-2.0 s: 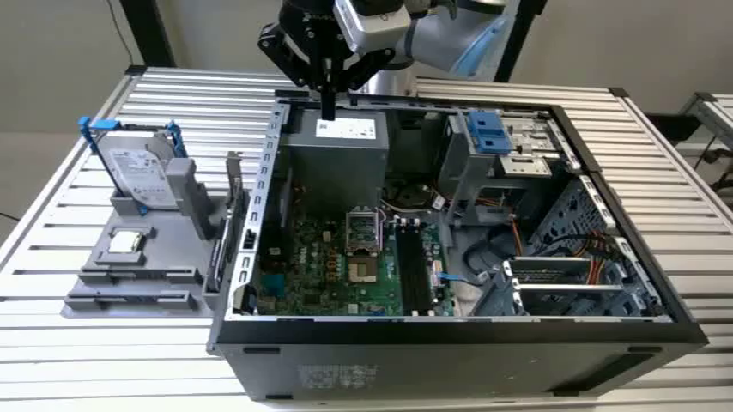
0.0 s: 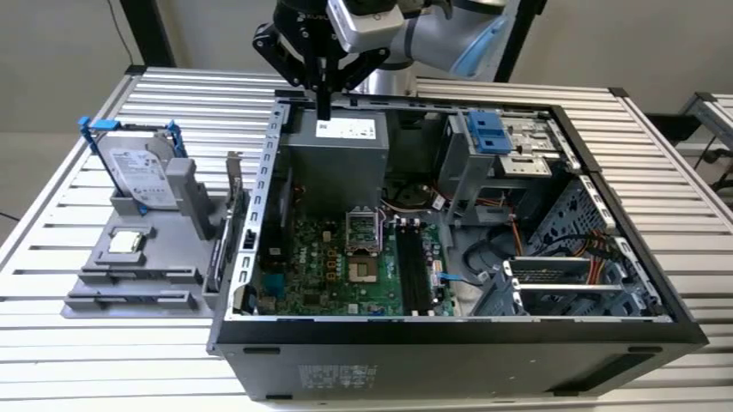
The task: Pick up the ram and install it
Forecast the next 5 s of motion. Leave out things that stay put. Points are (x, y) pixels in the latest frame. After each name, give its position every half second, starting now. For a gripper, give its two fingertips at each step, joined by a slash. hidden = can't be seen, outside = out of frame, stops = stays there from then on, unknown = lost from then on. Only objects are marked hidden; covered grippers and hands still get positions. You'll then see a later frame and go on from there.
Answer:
gripper: (326, 115)/(326, 115) (326, 115)/(326, 115) (324, 115)/(324, 115) (321, 115)/(321, 115) (314, 115)/(314, 115) (308, 115)/(308, 115) (301, 114)/(301, 114) (293, 114)/(293, 114) (285, 114)/(285, 114) (276, 113)/(276, 113) (267, 113)/(267, 113)

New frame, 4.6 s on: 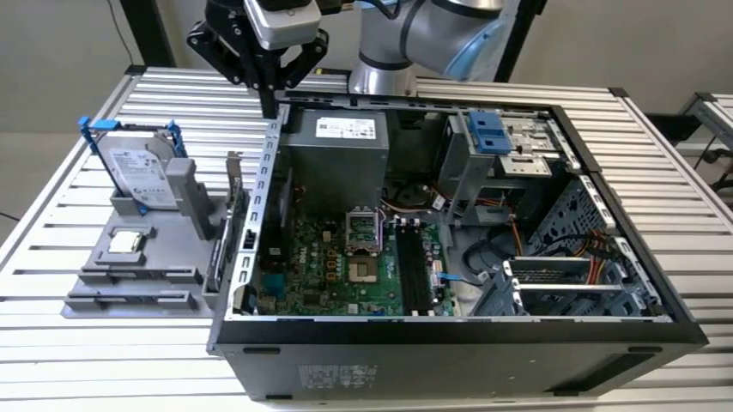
gripper: (274, 113)/(274, 113) (265, 113)/(265, 113) (256, 113)/(256, 113) (249, 112)/(249, 112) (238, 112)/(238, 112) (226, 112)/(226, 112) (214, 111)/(214, 111) (202, 111)/(202, 111) (189, 110)/(189, 110) (176, 110)/(176, 110) (163, 109)/(163, 109)

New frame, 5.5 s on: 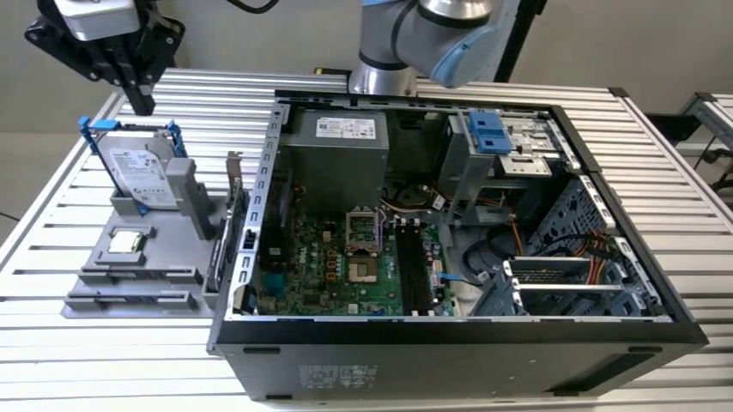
gripper: (148, 109)/(148, 109) (134, 108)/(134, 108) (121, 108)/(121, 108) (107, 107)/(107, 107) (102, 107)/(102, 107) (101, 108)/(101, 108) (97, 113)/(97, 113) (92, 121)/(92, 121) (87, 128)/(87, 128) (83, 136)/(83, 136) (77, 145)/(77, 145)

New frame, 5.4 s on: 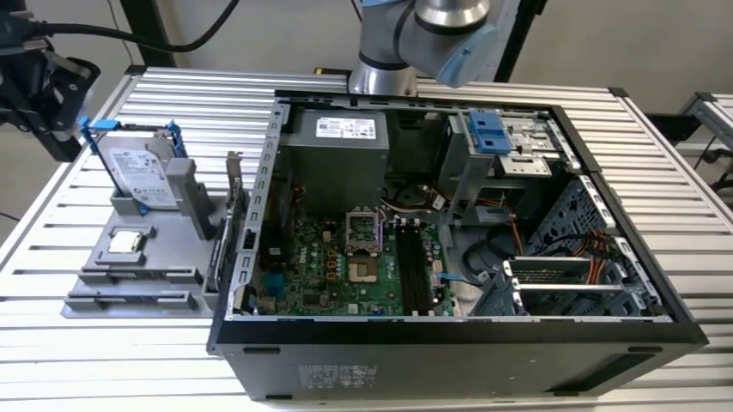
gripper: (72, 152)/(72, 152) (67, 161)/(67, 161) stops

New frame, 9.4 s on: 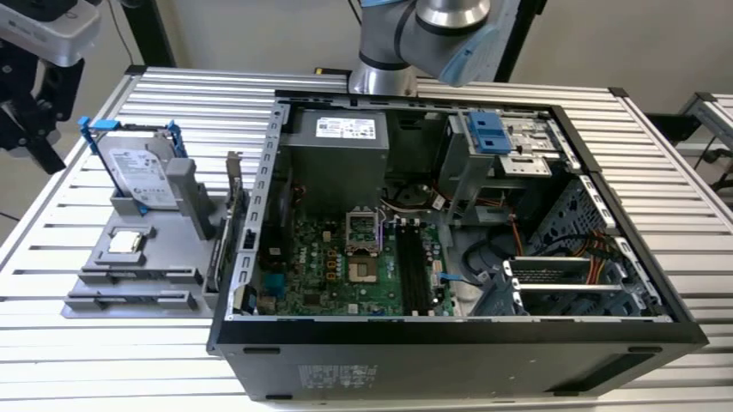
gripper: (54, 165)/(54, 165) (54, 165)/(54, 165) (57, 165)/(57, 165) (56, 165)/(56, 165) (55, 166)/(55, 166) (54, 166)/(54, 166) (53, 166)/(53, 166) (53, 167)/(53, 167) (52, 167)/(52, 167) (62, 134)/(27, 187) (65, 125)/(20, 193)

